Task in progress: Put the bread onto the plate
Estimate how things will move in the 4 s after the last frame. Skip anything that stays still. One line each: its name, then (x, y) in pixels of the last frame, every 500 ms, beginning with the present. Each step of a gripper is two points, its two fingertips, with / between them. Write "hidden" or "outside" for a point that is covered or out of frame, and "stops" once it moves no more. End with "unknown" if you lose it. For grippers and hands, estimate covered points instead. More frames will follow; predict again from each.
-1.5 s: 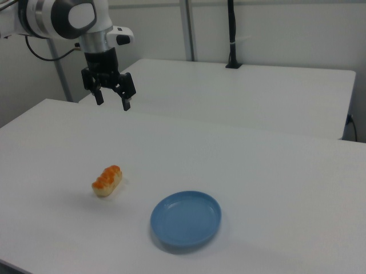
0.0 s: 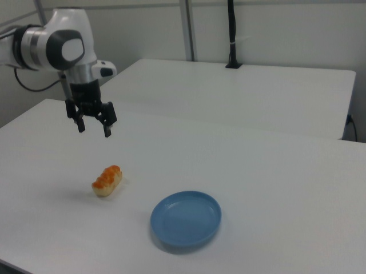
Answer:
orange-topped bread: (107, 181) (107, 181) (107, 177) (106, 150) (129, 155) (165, 174) (185, 190) (186, 200) (188, 210)
gripper: (109, 137)/(85, 132) (117, 168)/(94, 166) (118, 185)/(98, 183) (116, 161)/(109, 160) (131, 124)/(126, 124) (191, 158)/(185, 157) (191, 197)/(175, 196) (196, 191)/(169, 189) (154, 121)/(130, 116)

